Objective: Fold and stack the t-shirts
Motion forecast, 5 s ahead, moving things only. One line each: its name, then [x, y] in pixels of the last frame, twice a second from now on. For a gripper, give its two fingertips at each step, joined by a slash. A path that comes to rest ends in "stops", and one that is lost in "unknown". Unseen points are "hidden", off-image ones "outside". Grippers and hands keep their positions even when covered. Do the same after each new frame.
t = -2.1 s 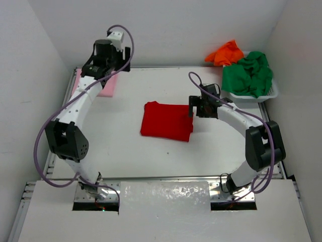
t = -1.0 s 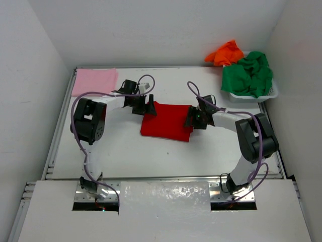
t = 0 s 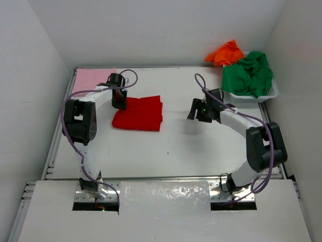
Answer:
folded red t-shirt: [138, 114] [125, 93] [115, 79] [104, 75] [100, 78] [97, 80] [97, 80] [95, 79] [91, 80] stops
robot's left gripper: [125, 109]/[126, 109] [113, 79]/[115, 80] [102, 63]/[104, 63] [85, 65]/[86, 66] [72, 72]/[80, 73] [58, 75]/[67, 76] [53, 75]/[61, 74] [70, 64]/[77, 63] [67, 82]/[75, 82] [70, 71]/[81, 71] [77, 59]/[91, 60]
robot's right gripper: [189, 118]/[199, 119] [191, 119]/[201, 120] [193, 121]/[204, 122] [193, 118]/[204, 119] [192, 114]/[202, 115] [191, 111]/[202, 112] [192, 111]/[202, 112] [194, 112]/[200, 113] [194, 113]/[201, 113] [209, 72]/[220, 74] [246, 77]/[262, 81]

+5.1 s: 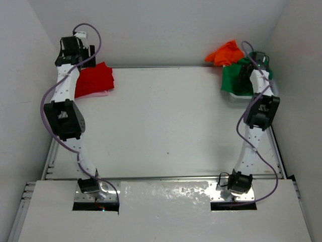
green t-shirt: [246, 76] [245, 75] [247, 66] [248, 49] [174, 74] [145, 119] [145, 119] [149, 117] [166, 108] [172, 99] [188, 113]
robot's left gripper: [79, 62]/[93, 62] [82, 75]/[95, 74] [84, 77]/[97, 77] [83, 73]/[97, 73] [79, 73]/[94, 73] [82, 87]/[96, 90] [107, 132]/[117, 142] [110, 135]/[110, 136] [110, 94]/[111, 95] [100, 72]/[101, 72] [159, 129]/[161, 141]
robot's right gripper: [242, 84]/[257, 87] [245, 86]/[245, 86] [264, 53]/[264, 53] [266, 18]/[266, 19] [188, 32]/[188, 32] [198, 104]/[199, 104] [166, 116]/[179, 113] [170, 120]/[170, 120] [194, 109]/[195, 109] [210, 89]/[211, 88] [188, 78]/[193, 76]

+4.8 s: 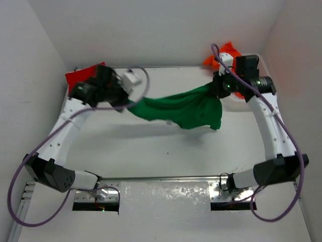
green t-shirt: [181, 107] [196, 119] [196, 119] [192, 115] [186, 108] [170, 108] [162, 110] [170, 113] [170, 114] [170, 109] [170, 92]
robot's left gripper: [129, 104]/[130, 105] [163, 124]/[167, 140] [147, 103]/[156, 112] [145, 103]/[155, 112] [136, 97]/[147, 106] [95, 63]/[112, 67] [134, 80]/[143, 90] [164, 128]/[168, 141] [170, 134]/[175, 146] [169, 137]/[171, 141] [149, 109]/[150, 110]
robot's right gripper: [209, 93]/[209, 93] [170, 90]/[183, 87] [214, 116]/[220, 117] [212, 147]/[221, 150] [196, 116]/[196, 117] [167, 46]/[168, 46] [186, 59]/[187, 59] [208, 78]/[208, 78] [207, 85]/[207, 85] [210, 84]/[211, 84] [220, 79]/[220, 79]

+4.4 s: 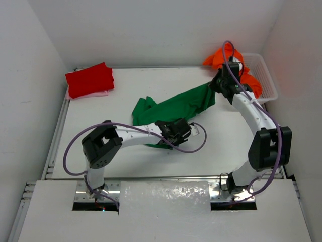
green t-shirt: [171, 114] [170, 97] [169, 80] [176, 89] [172, 108] [172, 109] [172, 109] [172, 109] [172, 109] [173, 105] [173, 78]
robot's left gripper: [169, 136]/[172, 143] [159, 129]/[159, 130] [115, 30]/[117, 31] [122, 93]/[123, 95] [122, 125]/[124, 134] [118, 133]/[120, 141] [120, 137]/[120, 138] [121, 138]/[121, 139] [120, 139]/[120, 140] [119, 137]/[119, 138] [103, 35]/[105, 35]
robot's right gripper: [210, 84]/[210, 84] [214, 84]/[214, 84] [234, 18]/[234, 18] [217, 99]/[217, 99] [213, 124]/[213, 124] [212, 124]/[215, 125] [220, 118]/[237, 123] [213, 144]/[227, 149] [214, 141]/[219, 142] [217, 139]/[217, 139] [230, 34]/[231, 34]

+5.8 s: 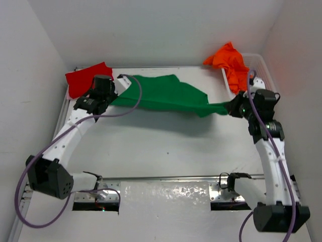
green t-shirt: [166, 96] [162, 111] [163, 97] [170, 74] [175, 76] [171, 98] [165, 118] [164, 118] [164, 116] stops
robot's left gripper: [102, 94]/[103, 95] [89, 69]/[90, 69] [97, 54]/[99, 55] [104, 11]/[106, 12] [106, 31]/[107, 32] [103, 110]/[104, 111] [101, 141]/[102, 142] [106, 129]/[106, 130] [104, 125]/[105, 126] [100, 119]/[105, 124] [101, 118]/[105, 124]
robot's right gripper: [227, 104]/[227, 104] [241, 83]/[241, 83] [230, 43]/[230, 43] [242, 2]/[242, 2] [237, 34]/[237, 34] [221, 118]/[221, 118] [214, 145]/[214, 145] [211, 136]/[211, 136] [209, 126]/[209, 126] [207, 122]/[209, 123] [211, 116]/[221, 119]

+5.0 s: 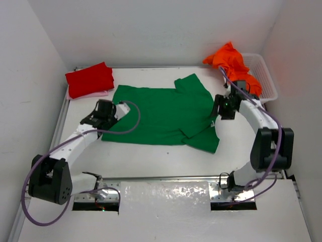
robot's left gripper: [101, 119]/[105, 124] [105, 130]/[108, 136] [105, 137]/[106, 138] [104, 145]/[104, 146] [98, 128]/[103, 133] [110, 125]/[114, 129] [113, 128]/[117, 131] [109, 129]/[114, 132] [113, 131]/[115, 132] [112, 126]/[112, 127] [110, 121]/[111, 122]
robot's right gripper: [211, 117]/[221, 119] [207, 149]/[219, 153] [217, 150]/[218, 150] [220, 154]/[221, 154] [224, 138]/[233, 141] [213, 123]/[220, 125] [209, 127]/[216, 129] [209, 127]/[216, 128] [210, 127]/[213, 128] [213, 128]/[213, 128] [213, 120]/[213, 120]

